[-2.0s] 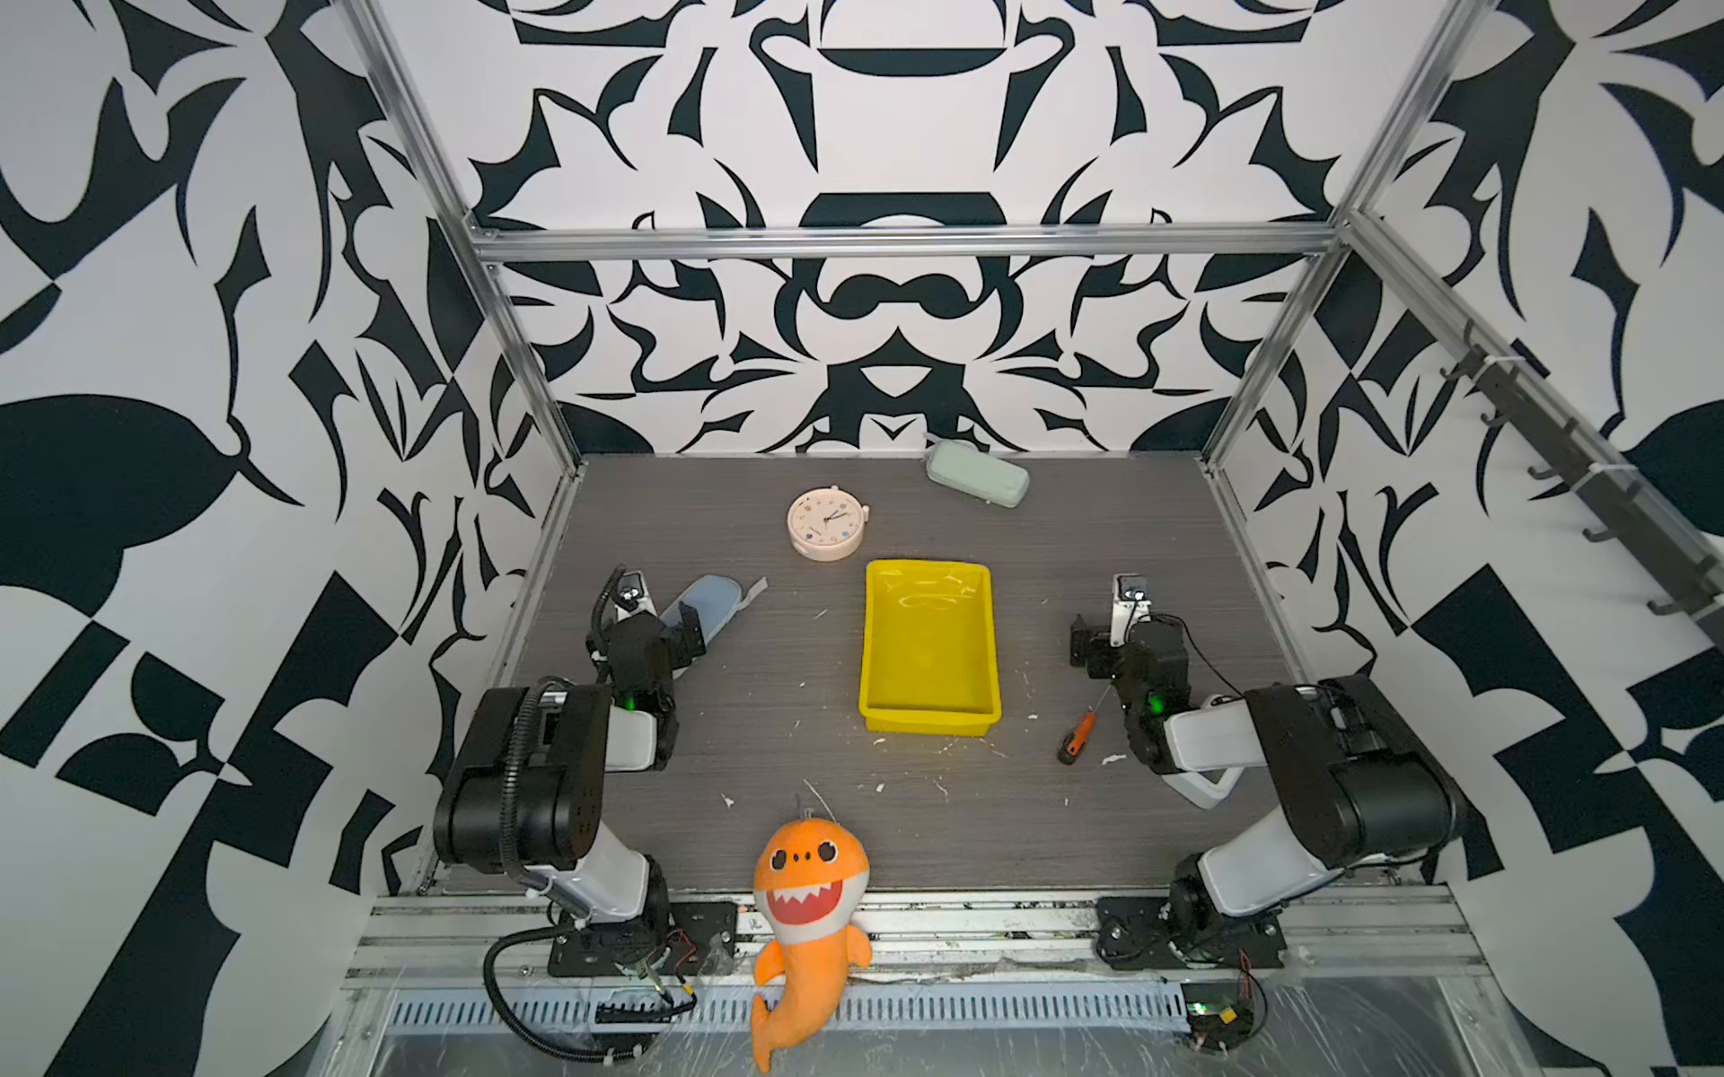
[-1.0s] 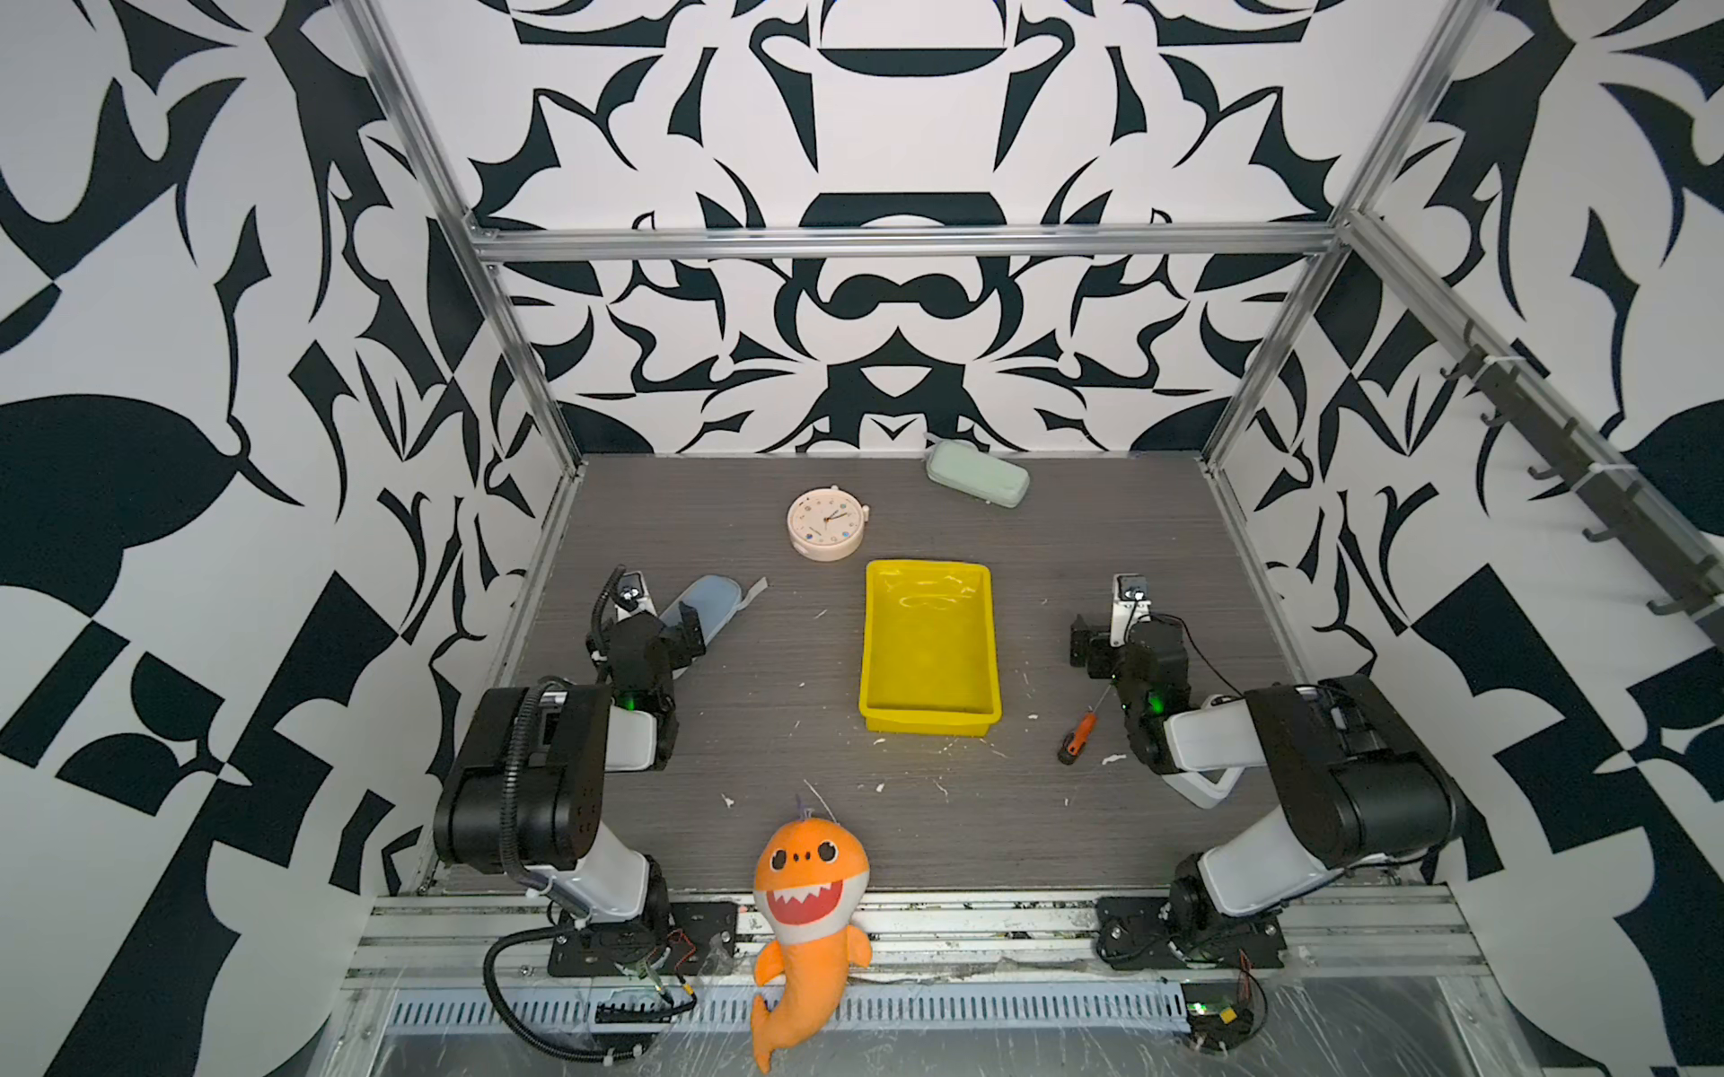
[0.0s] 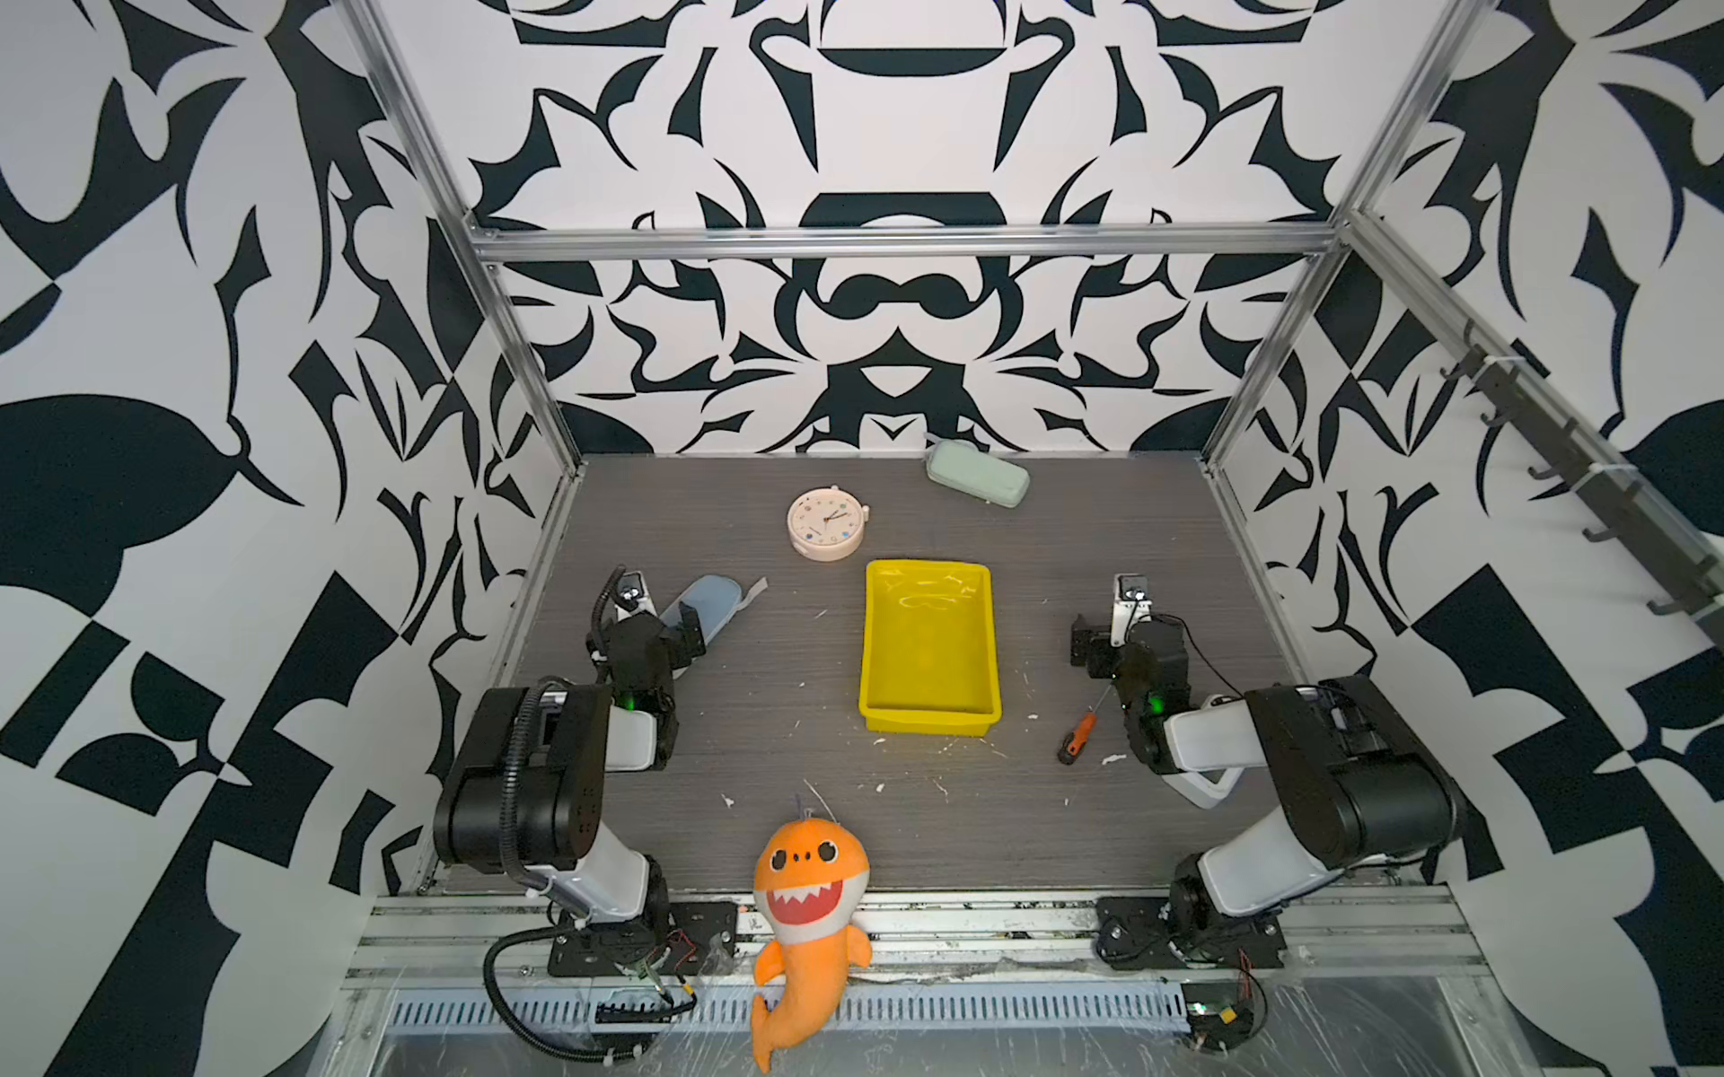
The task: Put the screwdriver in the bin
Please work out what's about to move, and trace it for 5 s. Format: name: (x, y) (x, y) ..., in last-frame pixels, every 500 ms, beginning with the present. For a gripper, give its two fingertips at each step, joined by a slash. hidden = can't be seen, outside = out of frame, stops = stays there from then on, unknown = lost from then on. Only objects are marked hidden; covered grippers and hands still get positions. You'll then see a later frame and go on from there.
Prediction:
left gripper: (609, 606)/(687, 606) (590, 584)/(671, 582) (620, 619)/(687, 619) (625, 679)/(681, 697) (622, 681)/(679, 700) (622, 679)/(681, 698) (622, 679)/(681, 697) (622, 679)/(681, 697) (622, 679)/(681, 697) (638, 672)/(692, 690) (679, 654)/(719, 670)
right gripper: (1080, 622)/(1161, 619) (1156, 584)/(1231, 592) (1164, 676)/(1231, 689) (1118, 668)/(1166, 684) (1091, 687)/(1134, 703) (1064, 714)/(1107, 730) (1065, 728)/(1104, 739) (1067, 727)/(1102, 738) (1065, 729)/(1093, 735) stops

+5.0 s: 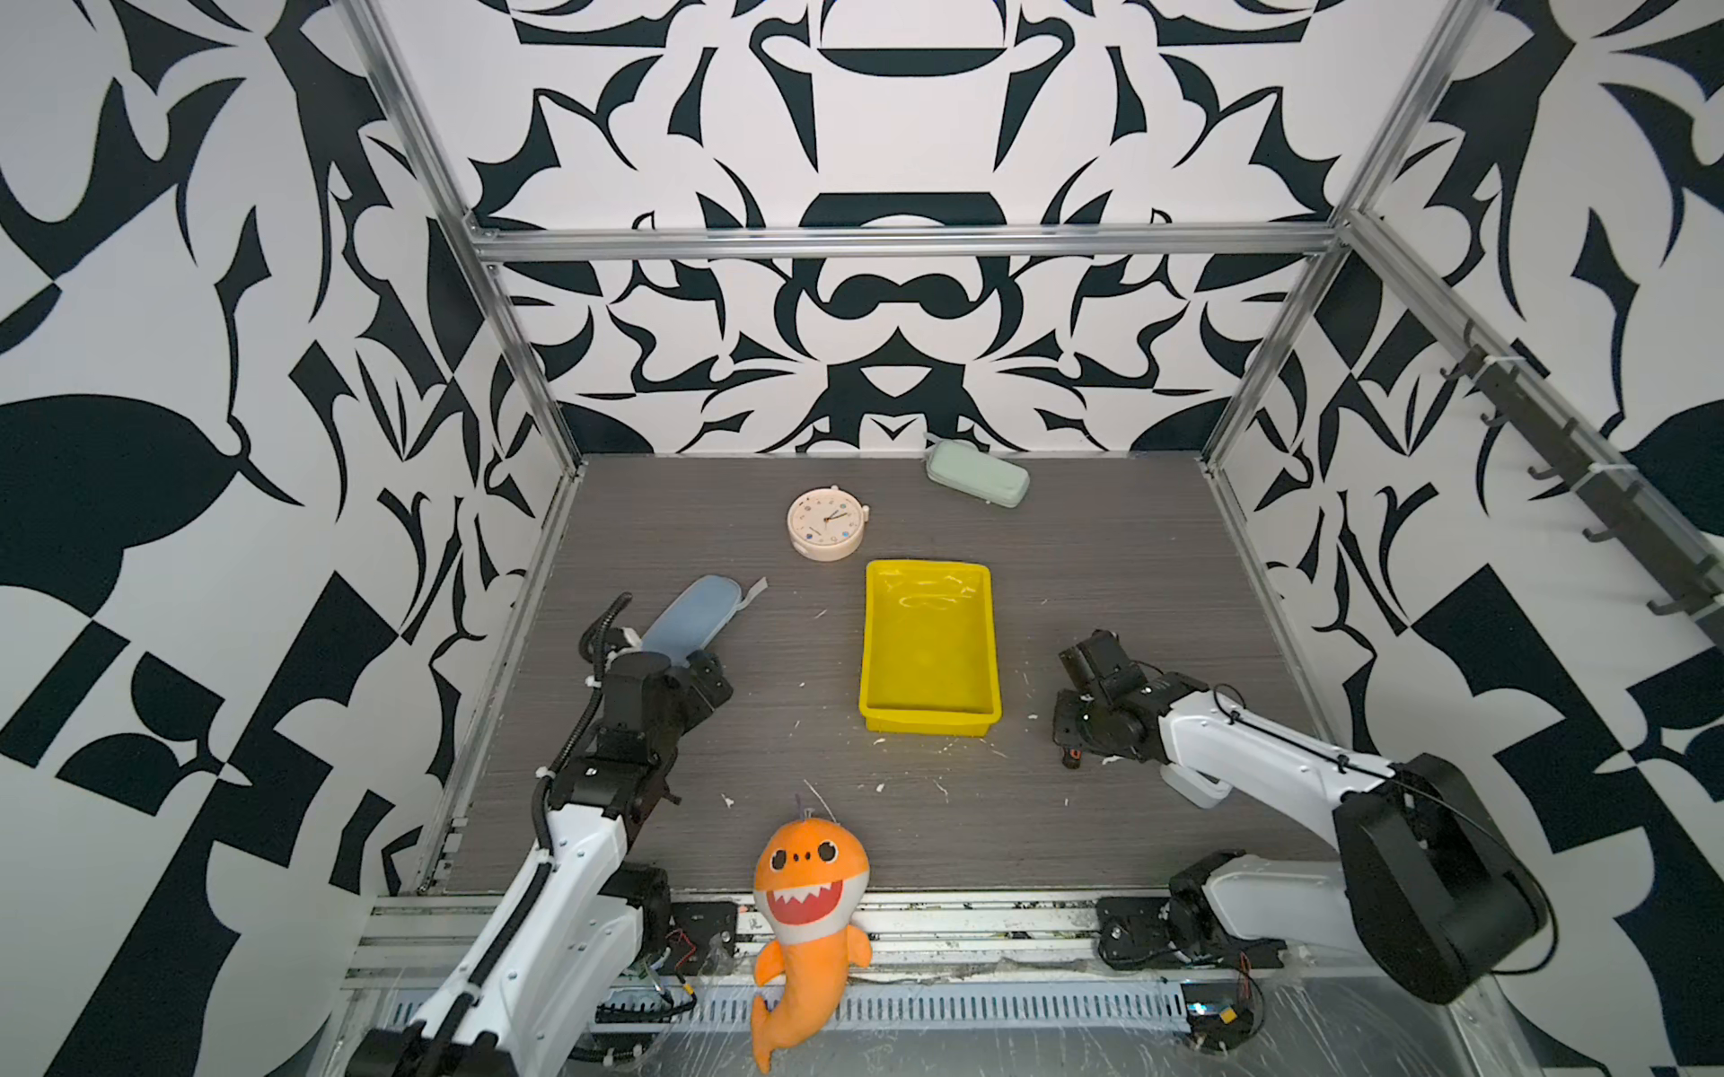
orange-handled screwdriver: (1077, 732) (1077, 732) (1067, 707) (1013, 639) (928, 636) (922, 654) (918, 641) (916, 627) stops
right gripper: (1061, 730)/(1088, 735) (1061, 730)/(1088, 735) (1053, 709)/(1077, 714) (1000, 653)/(1024, 658) (917, 640)/(939, 642) (911, 649)/(935, 650) (909, 641)/(931, 650) (951, 610)/(976, 625) (1014, 592)/(1058, 600) (1031, 606)/(1091, 606) (1048, 619)/(1123, 611)

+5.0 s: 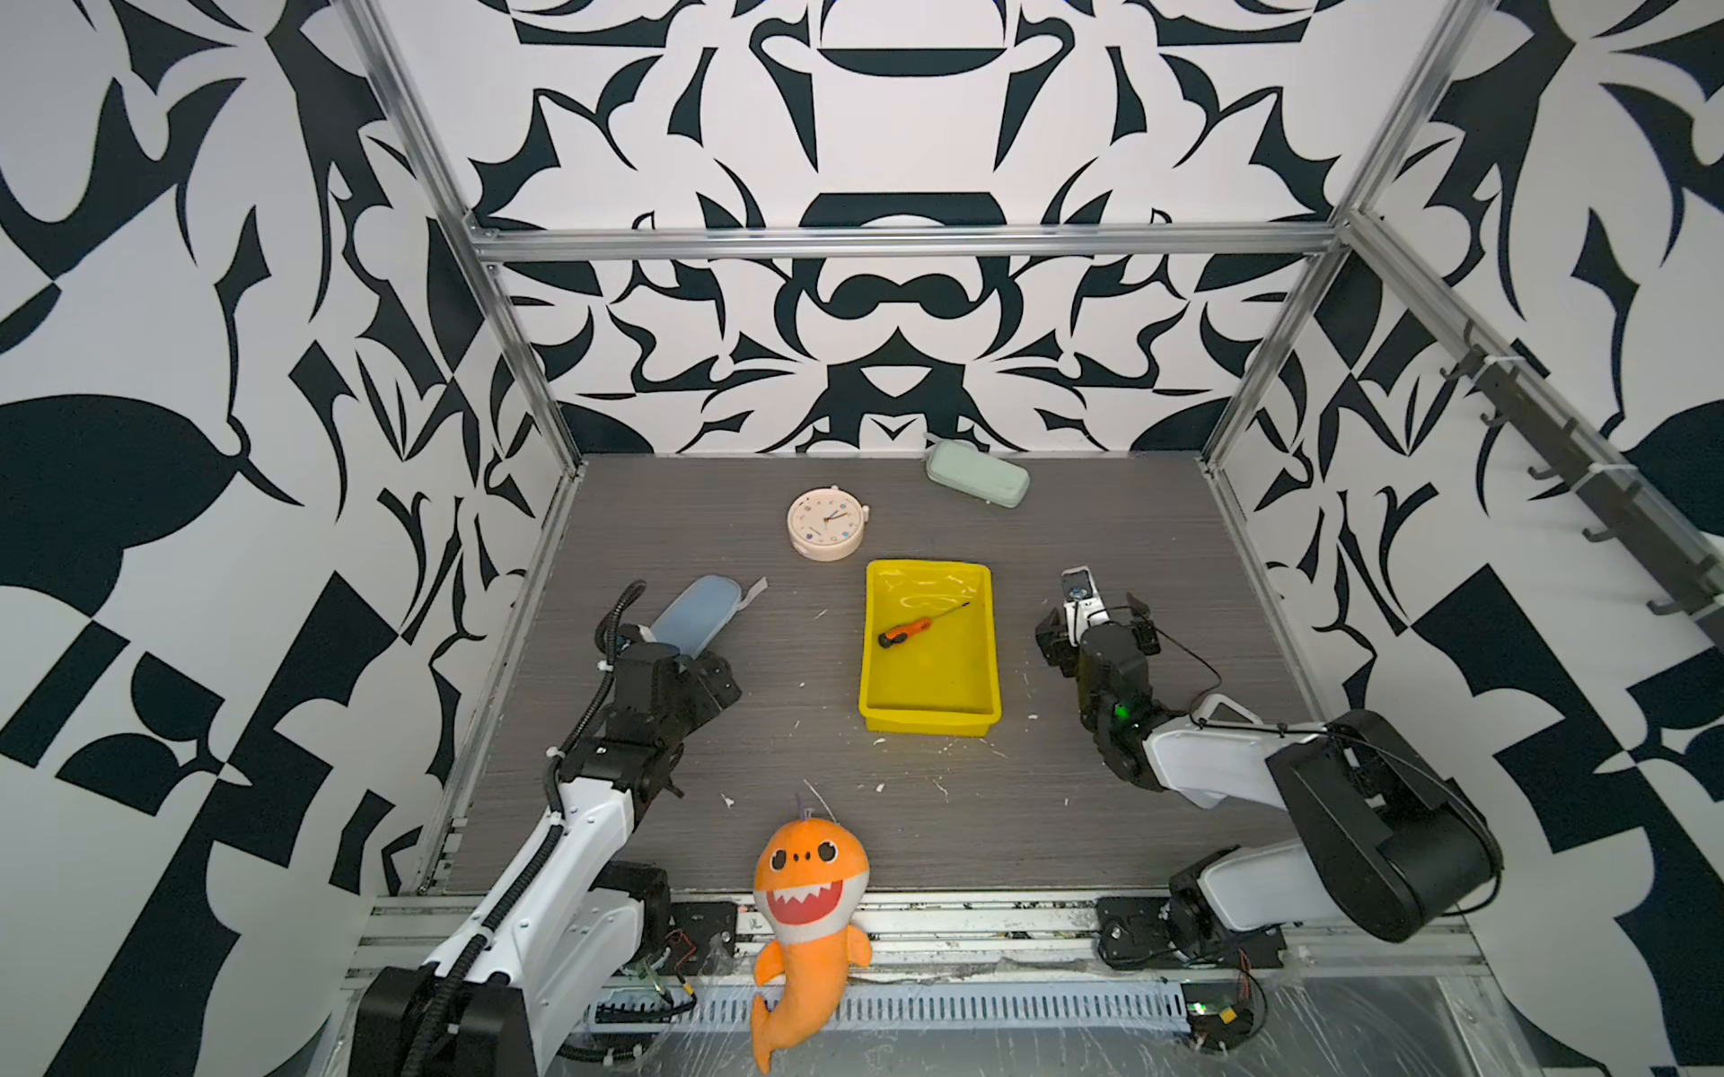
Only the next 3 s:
left gripper: (700, 657)/(735, 681) (700, 657)/(735, 681) (684, 613)/(721, 636) (665, 599)/(714, 614) (652, 625)/(719, 627) (625, 611)/(701, 612) (615, 606)/(693, 604)
right gripper: (1048, 619)/(1123, 611) (1079, 624)/(1163, 622) stops

